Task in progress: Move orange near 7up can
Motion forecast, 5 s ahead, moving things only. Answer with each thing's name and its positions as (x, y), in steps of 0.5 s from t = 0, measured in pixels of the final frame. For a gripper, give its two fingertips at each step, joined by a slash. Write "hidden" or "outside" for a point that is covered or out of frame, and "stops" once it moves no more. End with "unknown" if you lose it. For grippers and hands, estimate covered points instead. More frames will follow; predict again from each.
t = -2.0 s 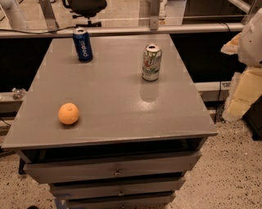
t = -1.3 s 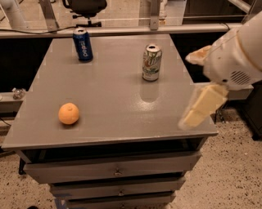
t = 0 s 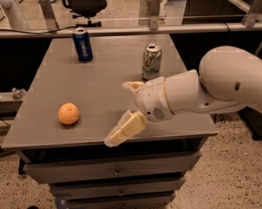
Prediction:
orange: (69, 113) (69, 113) (69, 113) (69, 113) (69, 113) (69, 113) (69, 113) (71, 110) (75, 109) (96, 98) (104, 94)
robot gripper: (108, 143)/(124, 85) (103, 144)/(119, 86) (95, 145)/(113, 88) (86, 146)/(107, 91) (78, 143)/(101, 91) (69, 141)/(94, 91) (60, 133)/(84, 94) (61, 120)/(76, 97) (65, 116)/(77, 98) (85, 106)/(98, 87) (93, 102)/(106, 83)

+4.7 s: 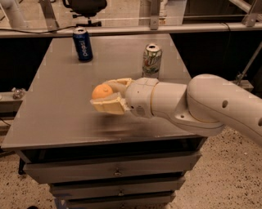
orange: (103, 95) (108, 93) (119, 89) (141, 81) (157, 75) (163, 75) stops
robot gripper: (92, 102)/(105, 84) (97, 100)/(110, 82) (108, 96)/(120, 79) (131, 87)/(143, 72) (148, 80)/(160, 66) (154, 80)/(165, 66) (155, 81)/(167, 69) (152, 86)/(172, 67) (149, 90)/(177, 65) (149, 92)/(182, 61) (157, 86)/(190, 54)

